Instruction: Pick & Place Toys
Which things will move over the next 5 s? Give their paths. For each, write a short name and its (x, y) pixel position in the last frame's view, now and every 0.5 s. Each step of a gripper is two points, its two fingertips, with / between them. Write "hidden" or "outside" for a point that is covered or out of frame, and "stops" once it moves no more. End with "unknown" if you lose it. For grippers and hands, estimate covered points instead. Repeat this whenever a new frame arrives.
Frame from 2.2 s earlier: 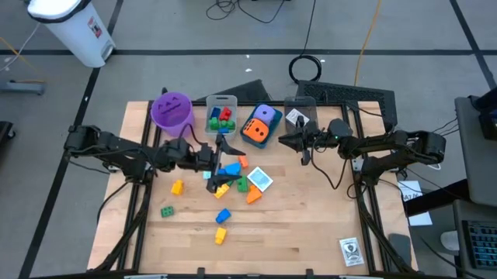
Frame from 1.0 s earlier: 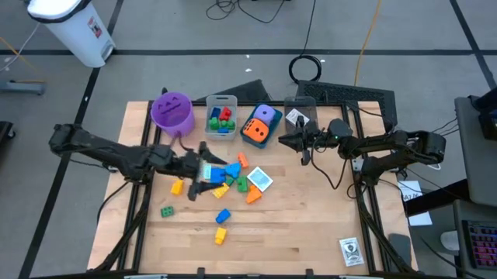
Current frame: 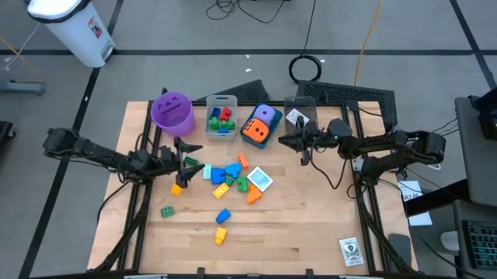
robot's left gripper: (203, 147)/(205, 165) (202, 139)/(206, 157) (203, 139)/(208, 158) (203, 138)/(209, 156) (208, 130)/(216, 147) (210, 127)/(216, 145) (209, 140)/(213, 156) (206, 162)/(211, 174) (211, 171)/(218, 180) (215, 176)/(222, 182) (218, 174)/(221, 176)
robot's right gripper: (278, 140)/(278, 139) (278, 140)/(278, 139) (277, 146)/(277, 146) (263, 151)/(263, 151) (269, 160)/(268, 157) (273, 165)/(271, 158) (270, 164)/(268, 154) (270, 164)/(267, 153) (273, 167)/(270, 156) (277, 171)/(274, 161) (279, 174)/(276, 164)

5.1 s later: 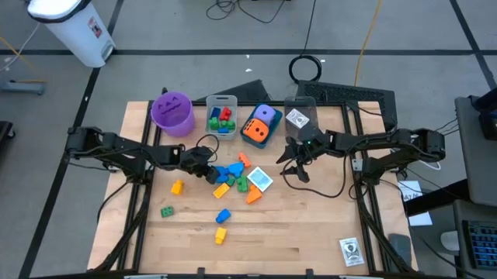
blue toy block: (221, 174) (223, 167) (225, 158) (225, 140) (225, 122) (228, 115) stops
robot's left gripper: (218, 173)/(221, 175) (221, 171)/(222, 172) (225, 154)/(226, 155) (218, 118)/(219, 119) (224, 116)/(224, 116) (227, 111)/(231, 114) (232, 112)/(237, 117) (232, 110)/(237, 114) (237, 127)/(241, 132) (235, 163)/(237, 172) (226, 182)/(227, 191)

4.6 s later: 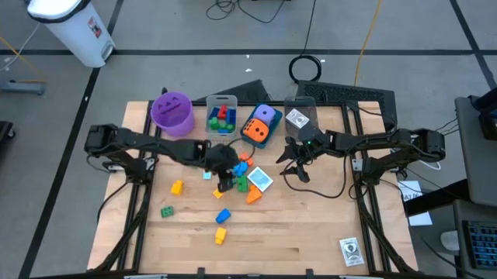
robot's left gripper: (235, 168)/(237, 176) (224, 182)/(225, 191) (224, 171)/(228, 179) (221, 172)/(225, 179) (187, 161)/(194, 168) (188, 156)/(191, 166) (187, 156)/(188, 171) (190, 154)/(192, 168) (195, 160)/(197, 169) (215, 146)/(216, 153) (225, 115)/(227, 121)

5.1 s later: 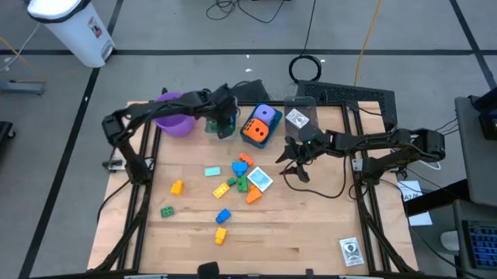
flat orange toy brick: (246, 159) (246, 159) (246, 159) (246, 159) (246, 159) (247, 157) (249, 151) stops
robot's left gripper: (227, 116)/(229, 122) (227, 110)/(231, 119) (230, 107)/(232, 118) (242, 140)/(240, 151) (242, 152)/(242, 165) (242, 153)/(242, 166) (242, 153)/(242, 166) (240, 139)/(242, 151) (249, 139)/(250, 151) stops
robot's right gripper: (279, 174)/(276, 163) (273, 169)/(270, 158) (267, 159)/(265, 148) (253, 163)/(254, 152) (248, 165)/(251, 156) (249, 161)/(252, 154) (249, 160)/(250, 156) (256, 149)/(257, 144) stops

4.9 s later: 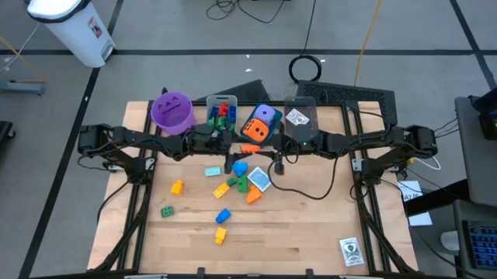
flat orange toy brick: (250, 148) (250, 147) (250, 148) (241, 136) (224, 115) (226, 120) (224, 129) stops
robot's left gripper: (252, 142)/(252, 154) (252, 144)/(252, 152) (252, 148)/(252, 153) (244, 135)/(245, 140) (225, 115)/(227, 119) (227, 122)/(228, 126) (227, 116)/(231, 125) (212, 125)/(216, 134) (210, 150)/(213, 159) (214, 161)/(216, 171) (215, 165)/(217, 175)
robot's right gripper: (256, 152)/(256, 146) (256, 151)/(256, 146) (256, 152)/(256, 145) (264, 153)/(265, 140) (267, 158)/(267, 146) (269, 159)/(270, 147) stops

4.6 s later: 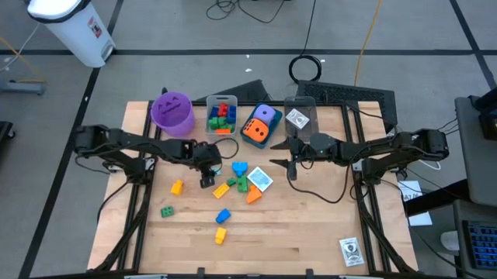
flat light blue toy brick: (213, 171) (214, 169) (215, 167) (217, 164) (229, 156) (242, 148) (256, 150) stops
robot's left gripper: (215, 164)/(217, 174) (215, 165)/(217, 175) (215, 167)/(216, 177) (217, 163)/(218, 168) (240, 148)/(241, 155) (246, 144)/(248, 152) (258, 144)/(258, 152) (261, 142)/(261, 150) (257, 142)/(257, 154) (246, 139)/(246, 153) (254, 145)/(253, 158)
robot's right gripper: (269, 160)/(270, 149) (269, 160)/(270, 149) (270, 160)/(270, 149) (270, 160)/(270, 149) (269, 160)/(270, 149) (262, 148)/(264, 142) (256, 148)/(257, 143) (256, 148)/(257, 145) (257, 144)/(258, 143) (256, 151)/(256, 149) (256, 153)/(256, 151)

